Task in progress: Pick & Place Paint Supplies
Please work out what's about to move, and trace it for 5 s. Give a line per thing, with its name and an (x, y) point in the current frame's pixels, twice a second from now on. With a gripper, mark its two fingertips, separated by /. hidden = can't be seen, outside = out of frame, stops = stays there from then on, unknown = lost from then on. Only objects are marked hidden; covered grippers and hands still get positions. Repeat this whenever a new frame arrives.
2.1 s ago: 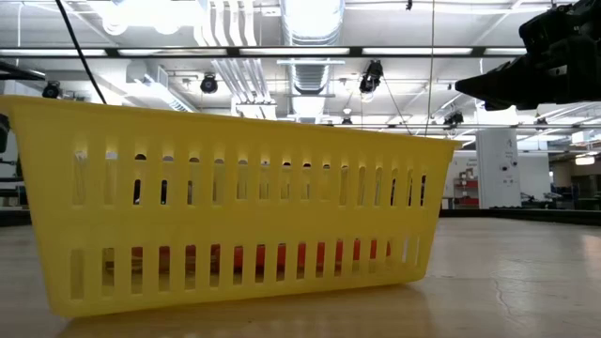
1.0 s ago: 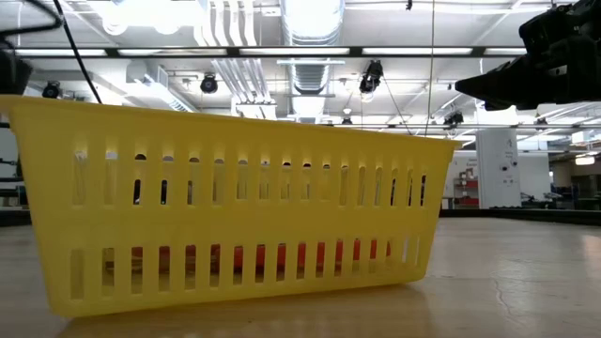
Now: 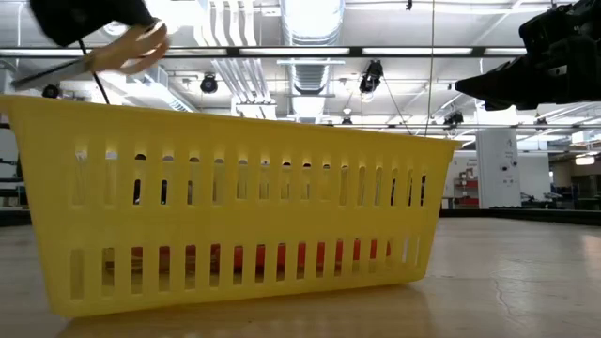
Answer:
yellow plastic basket: (235, 207) (235, 207) (235, 207) (234, 206) (233, 206) (223, 206) (217, 207) stops
pink-handled scissors: (101, 58) (150, 21) hidden (212, 44) (236, 143) (244, 194) (241, 209) (239, 218) stops
left gripper: (150, 26)/(68, 43) (181, 3)/(137, 17) (193, 0)/(165, 8) outside (305, 186)/(263, 188) (306, 185)/(263, 182) (300, 133)/(240, 124) (271, 73)/(188, 53) (174, 107)/(94, 66) (90, 134)/(41, 122) (39, 146)/(0, 141)

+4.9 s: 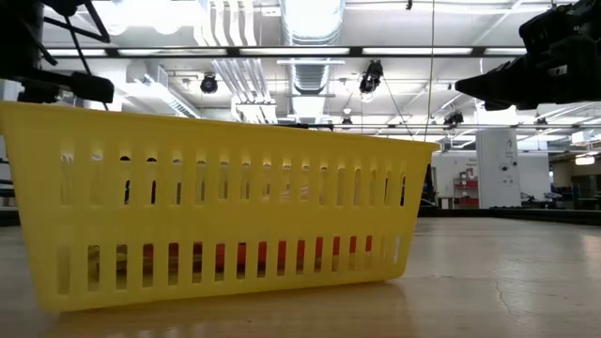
blue-handled scissors: hidden hidden hidden hidden hidden hidden hidden hidden hidden (199, 30) (211, 55)
left gripper: (39, 146)/(0, 141) outside outside outside outside outside outside (133, 141)/(99, 146) (154, 109)/(117, 121) (192, 49)/(152, 75) (233, 54)/(188, 82)

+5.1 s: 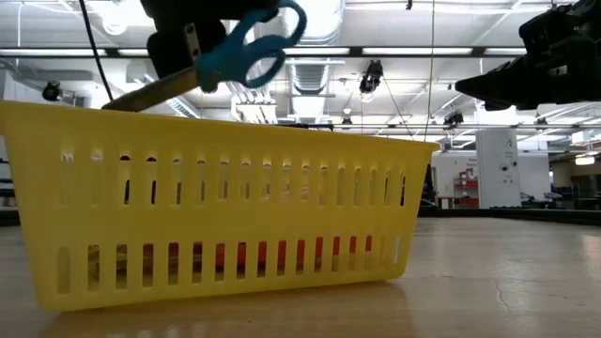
yellow plastic basket: (217, 207) (217, 207) (211, 207) (204, 207) stops
blue-handled scissors: (216, 64) (221, 132) (222, 167) (226, 185) (247, 228) (249, 238) stops
left gripper: (244, 61)/(197, 89) (278, 105)/(207, 136) (287, 136)/(213, 163) (281, 148)/(211, 170) (283, 117)/(195, 146) (307, 39)/(214, 87) (307, 7)/(223, 26) (229, 0)/(189, 14) (89, 7)/(130, 43) (52, 35)/(100, 66) (50, 58)/(96, 82)

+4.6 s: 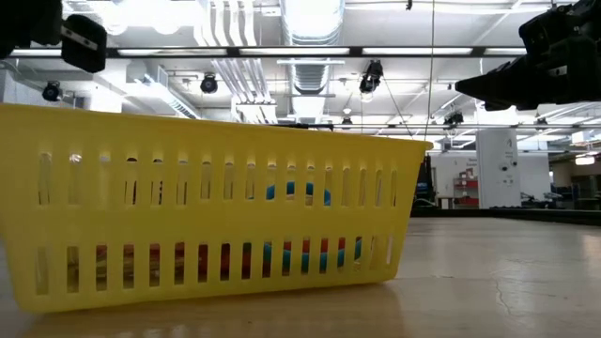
left gripper: (52, 40)/(96, 69) (50, 62)/(96, 85) (49, 72)/(96, 92) stops

